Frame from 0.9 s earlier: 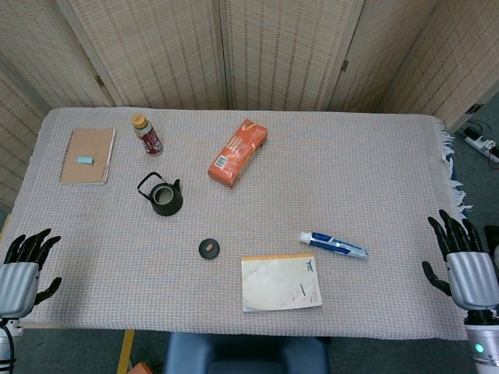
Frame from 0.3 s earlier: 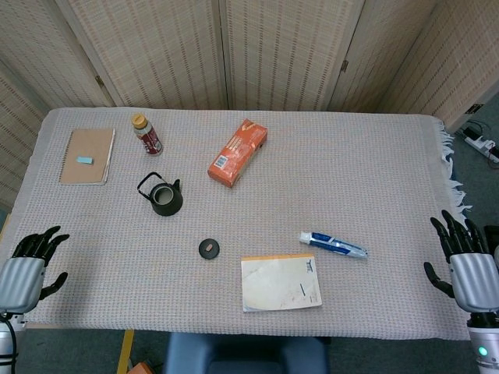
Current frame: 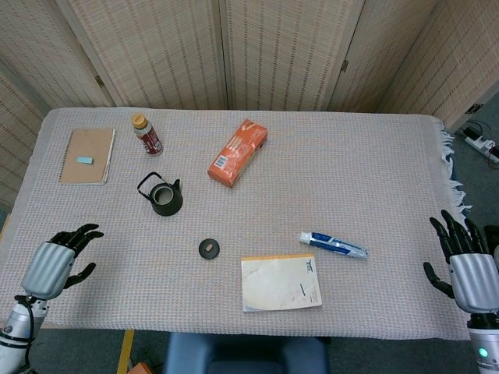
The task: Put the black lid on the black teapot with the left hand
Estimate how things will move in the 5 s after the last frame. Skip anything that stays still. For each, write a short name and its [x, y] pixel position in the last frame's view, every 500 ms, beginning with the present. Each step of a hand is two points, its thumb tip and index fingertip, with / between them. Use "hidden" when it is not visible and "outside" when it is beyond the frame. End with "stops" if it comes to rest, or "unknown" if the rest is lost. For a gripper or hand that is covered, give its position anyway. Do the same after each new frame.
black teapot lid: [209, 249] [209, 249] [209, 249] [209, 249] [209, 249] [208, 249] [206, 252] [203, 249] [191, 232] [170, 203] [164, 195]
left hand: [94, 264]/[104, 234] [151, 266]/[171, 244] [184, 265]/[209, 242] [196, 262]/[219, 242] [202, 257]/[220, 243] [204, 254]/[217, 245] [204, 252]/[215, 246] [201, 249]/[213, 243] [188, 234]/[199, 226] [167, 207]/[176, 197] [161, 198]/[170, 189]
right hand: [425, 263]/[430, 218] [425, 263]/[431, 217] [427, 263]/[433, 217] [431, 264]/[438, 218] [434, 264]/[441, 219] [436, 264]/[443, 218] [436, 263]/[444, 218] [438, 264]/[446, 219] stops

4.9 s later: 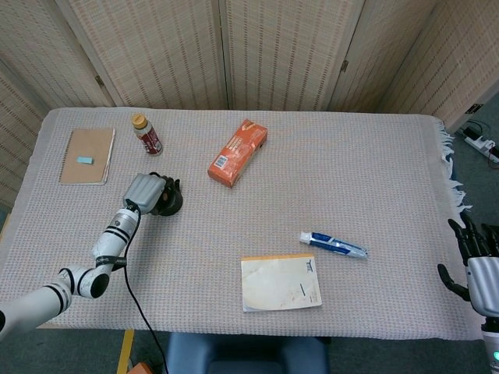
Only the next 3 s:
left hand: [161, 199]/[171, 189] [161, 197]/[169, 189] [160, 203]/[175, 180] [161, 214]/[170, 189] [162, 221]/[167, 193] [129, 216]/[134, 185] [78, 237]/[78, 204]

